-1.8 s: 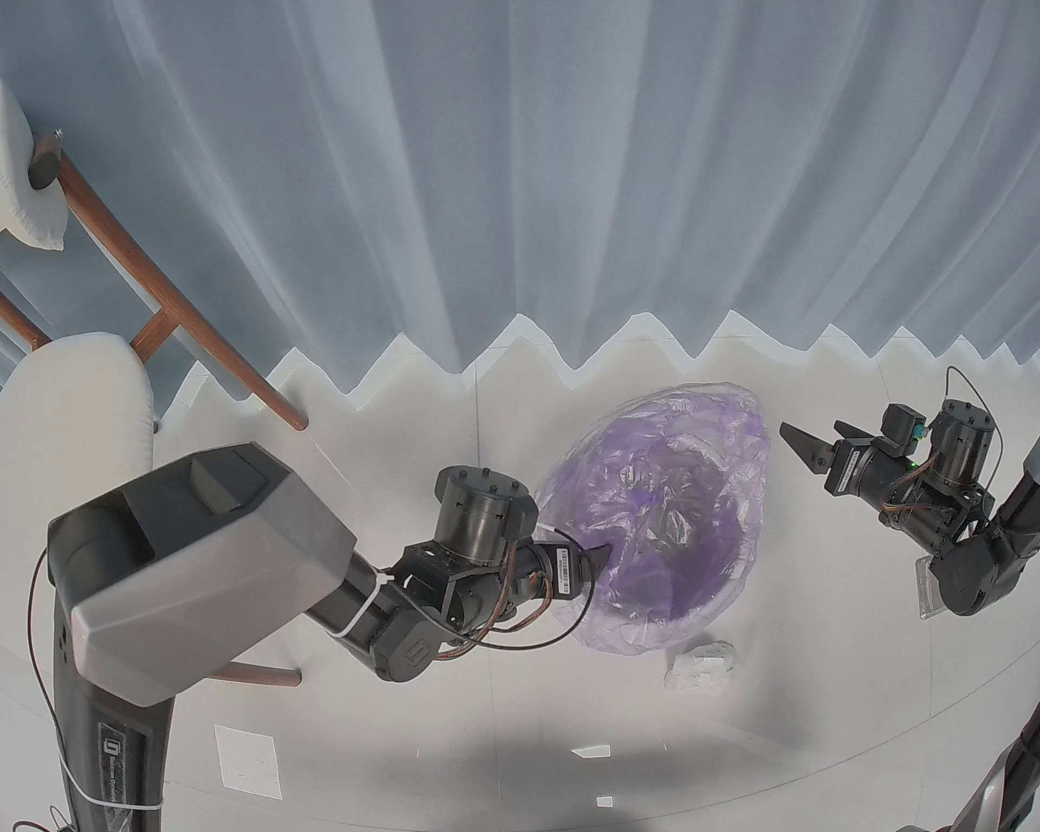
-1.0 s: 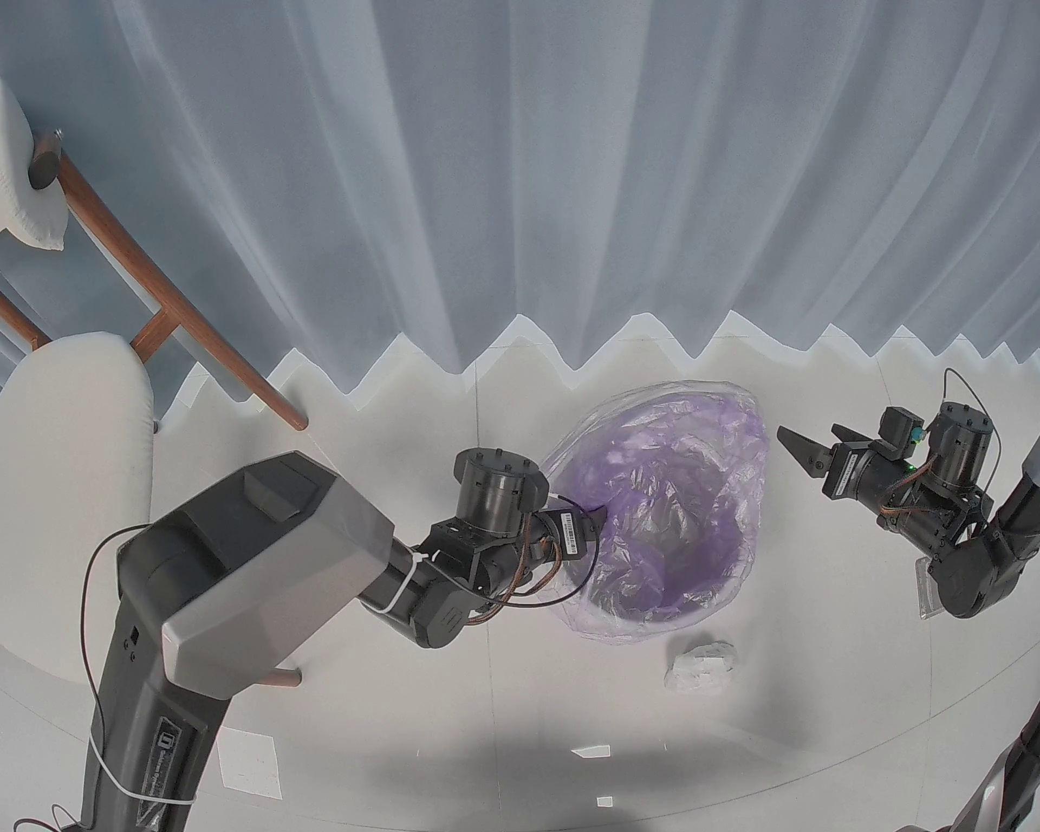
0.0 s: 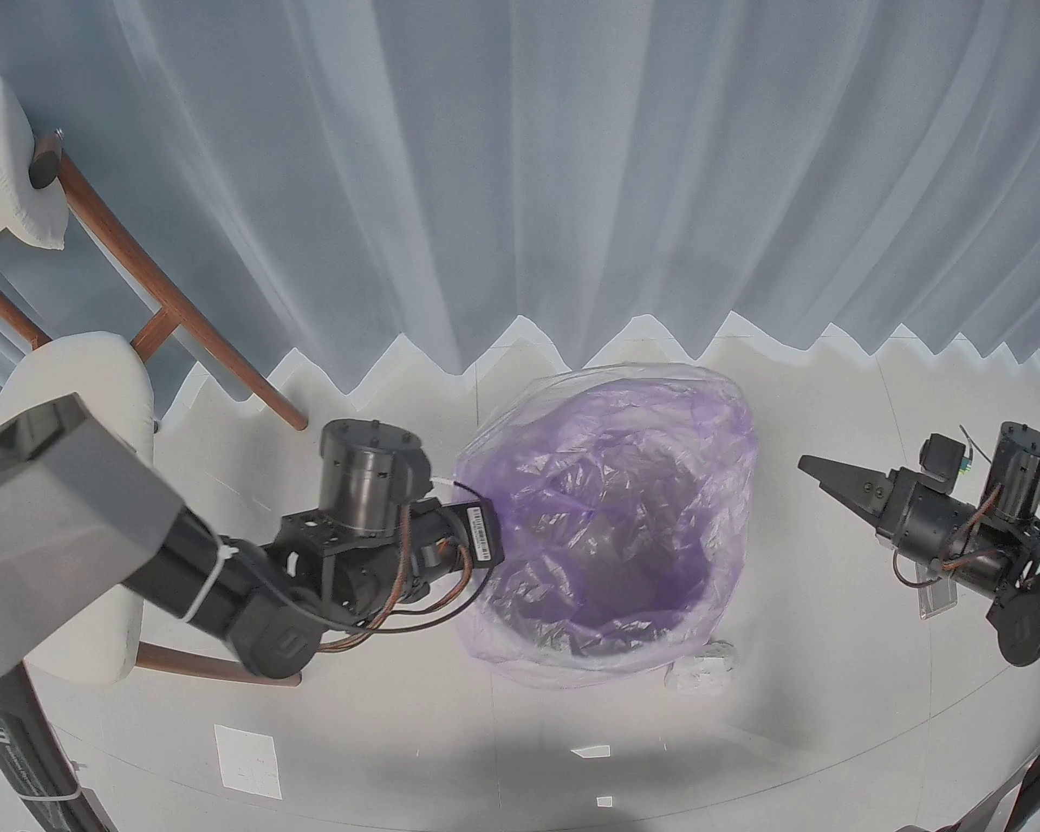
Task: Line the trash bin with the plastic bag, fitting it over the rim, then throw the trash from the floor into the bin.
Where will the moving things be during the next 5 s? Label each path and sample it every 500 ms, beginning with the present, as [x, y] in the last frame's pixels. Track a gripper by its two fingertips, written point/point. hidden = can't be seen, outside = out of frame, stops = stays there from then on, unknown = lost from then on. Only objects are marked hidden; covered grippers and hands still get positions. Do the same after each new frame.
purple plastic bag: [606, 526] [596, 514] [609, 530] [605, 549] [608, 559] [612, 568] [619, 570] [625, 566] [586, 546] [544, 517] [531, 518]
round trash bin: [605, 544] [593, 535] [603, 551] [601, 574] [607, 575] [613, 577] [622, 582] [628, 590] [591, 564] [552, 531] [541, 535]
robot's left gripper: [484, 514]/[495, 513] [456, 496]/[468, 494] [462, 512]/[474, 511] [466, 530]/[478, 529] [486, 557]/[498, 558] [457, 484]/[468, 483] [475, 491]/[487, 490] [497, 519]/[509, 519] [443, 502]/[454, 500] [418, 469]/[430, 468] [412, 465]/[425, 466]
robot's right gripper: [806, 468]/[825, 490] [803, 456]/[797, 504] [747, 389]/[747, 438] [730, 416]/[730, 419] [735, 427]/[735, 430] [751, 488]/[752, 491] [749, 480]/[750, 482] [736, 445]/[748, 464] [845, 385]/[852, 443] [766, 488]/[807, 500] [657, 505]/[728, 486]

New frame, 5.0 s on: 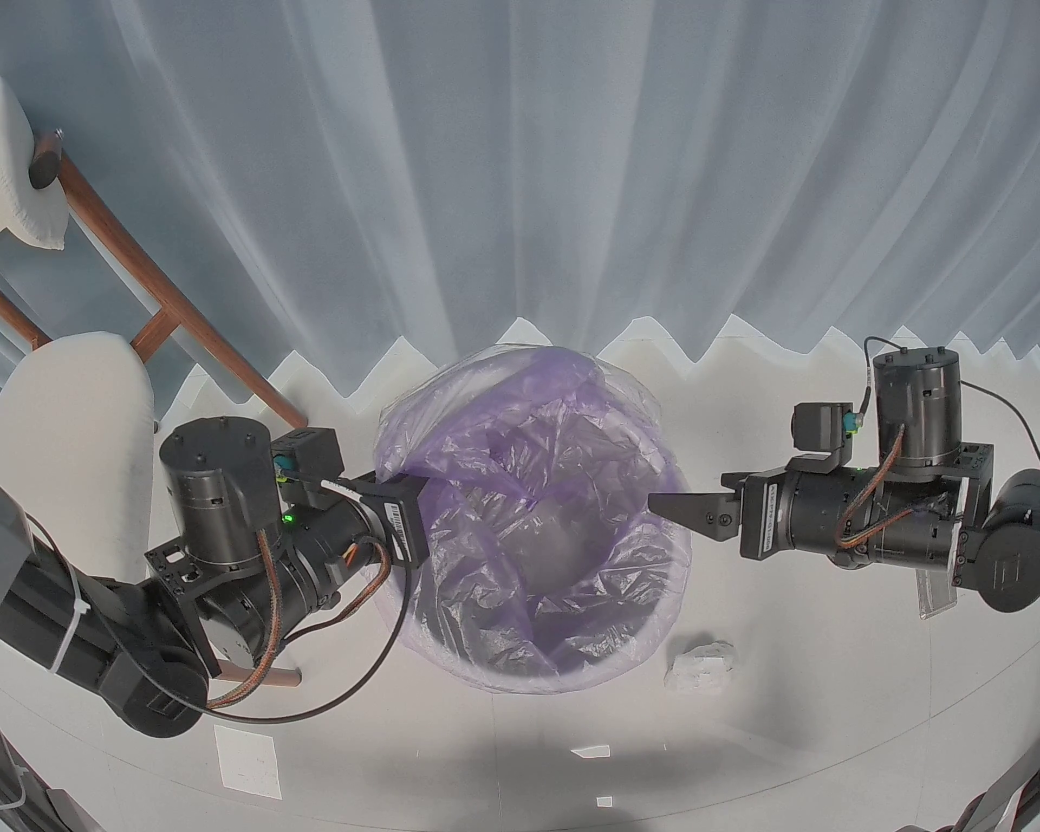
purple plastic bag: [531, 518] [544, 510] [559, 524] [574, 538] [562, 536] [554, 532] [561, 522] [567, 530] [565, 525] [572, 529] [579, 533]
round trash bin: [541, 535] [551, 526] [565, 543] [579, 559] [572, 554] [569, 546] [577, 535] [583, 541] [580, 536] [584, 547] [588, 557]
robot's left gripper: [412, 465]/[425, 466] [421, 456]/[434, 457] [454, 475]/[467, 477] [459, 482]/[495, 487] [360, 414]/[455, 394] [327, 459]/[396, 409] [288, 523]/[351, 480] [299, 510]/[359, 467] [326, 541]/[388, 505] [359, 541]/[424, 503] [329, 555]/[391, 517]
robot's right gripper: [657, 505]/[728, 486] [628, 535]/[704, 513] [639, 530]/[671, 522] [652, 522]/[663, 520] [667, 521]/[677, 520] [674, 523]/[685, 523] [675, 509]/[685, 509] [681, 514]/[691, 514] [679, 506]/[689, 506] [676, 489]/[686, 490] [691, 492]/[701, 493]

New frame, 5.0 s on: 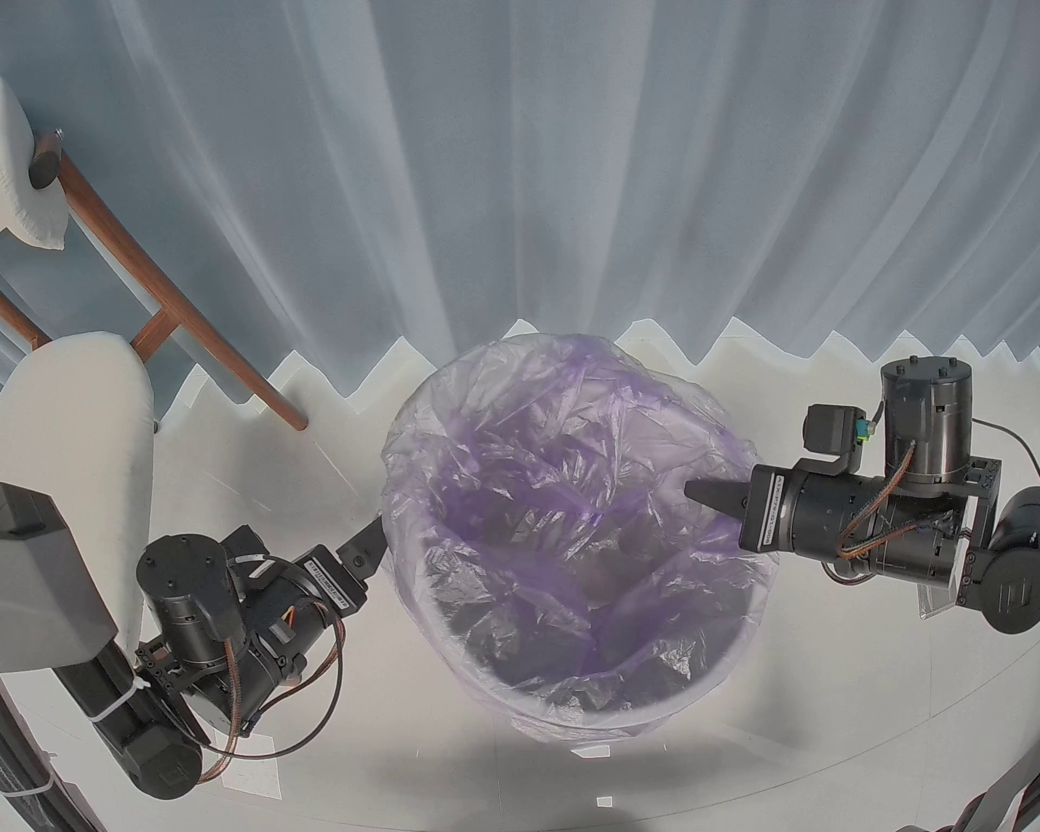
purple plastic bag: [579, 533] [597, 560] [615, 587] [594, 585] [548, 563] [515, 548] [509, 545] [509, 542] [509, 539] [509, 471] [507, 439]
round trash bin: [588, 557] [603, 581] [618, 605] [594, 601] [544, 578] [508, 560] [499, 553] [499, 550] [499, 548] [499, 478] [499, 445]
crumpled white paper: hidden hidden hidden hidden hidden [700, 666] [700, 665] [700, 663] [700, 661] [697, 608] [695, 580]
robot's left gripper: [329, 555]/[391, 517] [280, 523]/[331, 481] [181, 487]/[205, 443] [116, 479]/[137, 436] [92, 479]/[133, 455] [85, 476]/[130, 457] [84, 476]/[128, 457] [92, 488]/[135, 477] [135, 560]/[158, 559] [150, 569]/[173, 573] [147, 551]/[186, 565]
robot's right gripper: [691, 492]/[701, 493] [720, 525]/[729, 524] [729, 570]/[738, 568] [673, 536]/[682, 533] [604, 524]/[613, 522] [585, 526]/[595, 525] [558, 535]/[626, 526] [693, 534]/[760, 522] [846, 556]/[902, 543] [796, 522]/[856, 513] [769, 528]/[826, 524]

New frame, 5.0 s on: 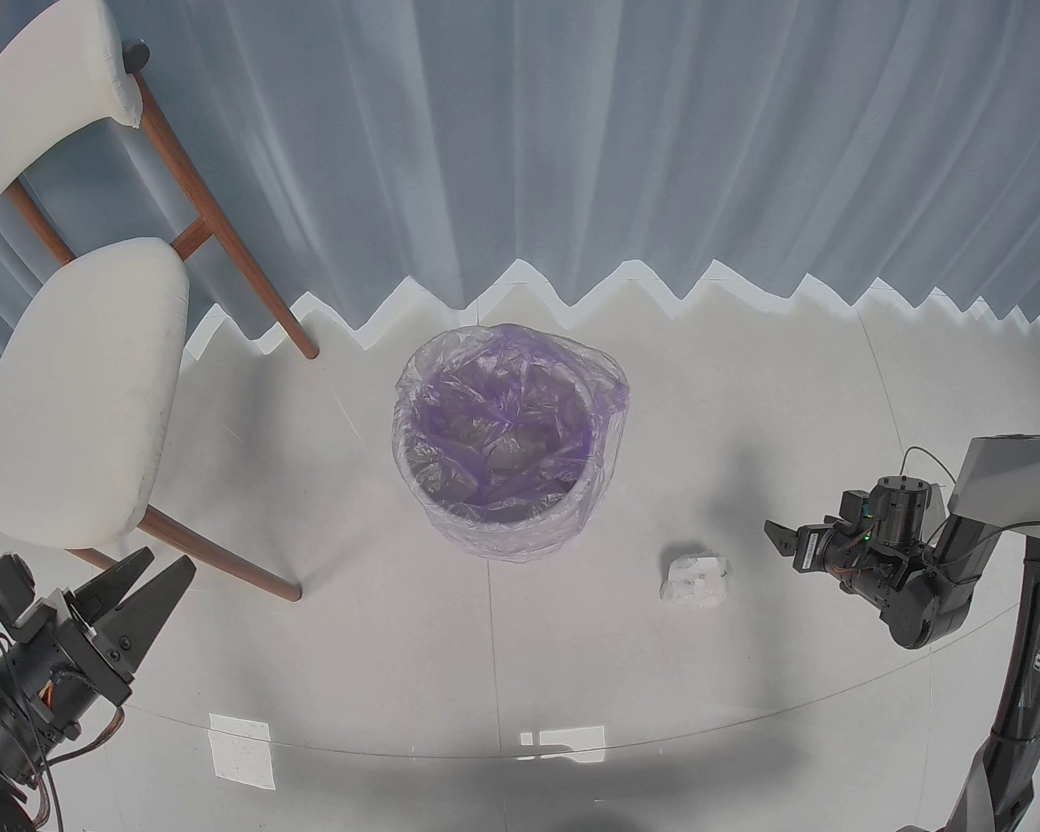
crumpled white paper: [695, 580] [695, 580] [695, 580] [694, 579] [703, 564] [719, 502] [686, 435] [621, 430] [556, 425] [516, 438] [515, 463]
robot's left gripper: [147, 551]/[186, 565] [158, 550]/[201, 562] [164, 550]/[210, 559] [166, 547]/[212, 555] [151, 543]/[198, 549] [134, 536]/[182, 543] [118, 468]/[165, 464] [115, 462]/[165, 452] [110, 474]/[159, 466] [97, 478]/[145, 471] [71, 504]/[116, 509]
robot's right gripper: [769, 528]/[826, 524] [724, 568]/[778, 554] [694, 576]/[743, 554] [700, 566]/[723, 553] [715, 551]/[718, 549] [775, 492]/[779, 491] [692, 382]/[697, 380] [573, 364]/[578, 362] [539, 383]/[545, 381] [508, 377]/[583, 358] [688, 279]/[764, 282]

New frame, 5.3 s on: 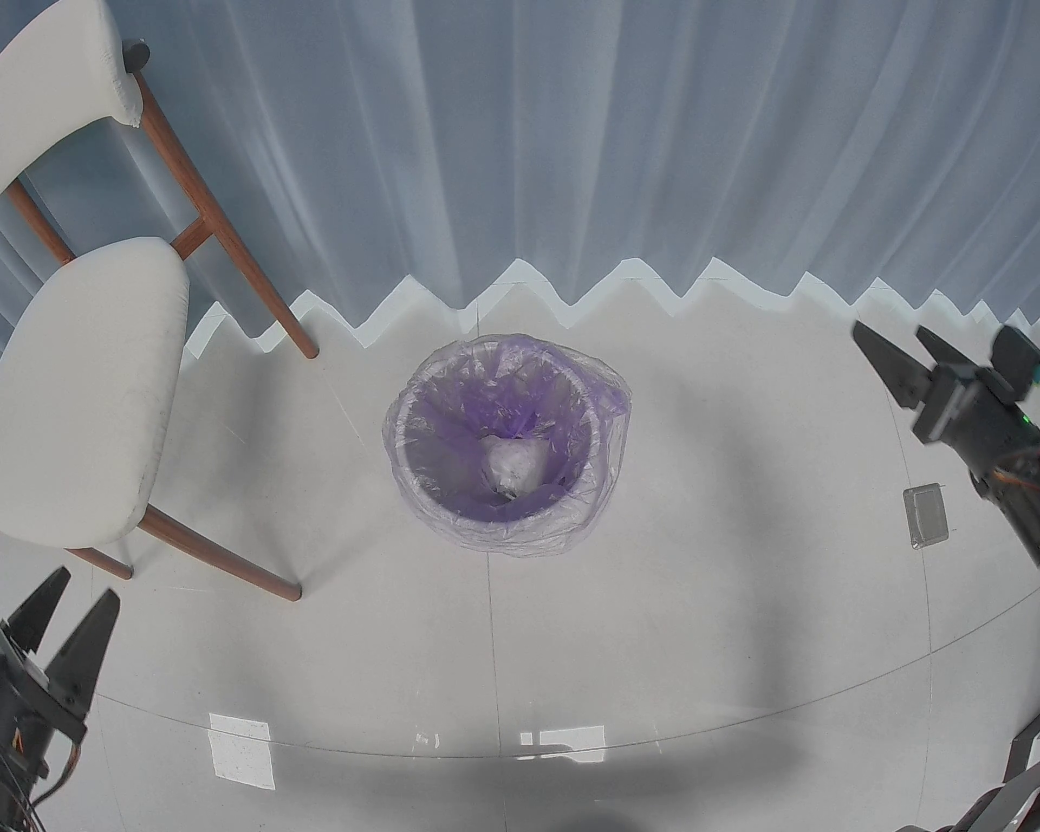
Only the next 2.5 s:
robot's left gripper: [65, 571]/[112, 598] [62, 666]/[127, 721] [29, 697]/[92, 713] [39, 691]/[115, 731] [16, 693]/[82, 709] outside/[63, 700]
robot's right gripper: [863, 337]/[923, 342] [974, 583]/[1026, 549] [965, 701]/[1023, 654] [980, 695]/[1036, 659] stops

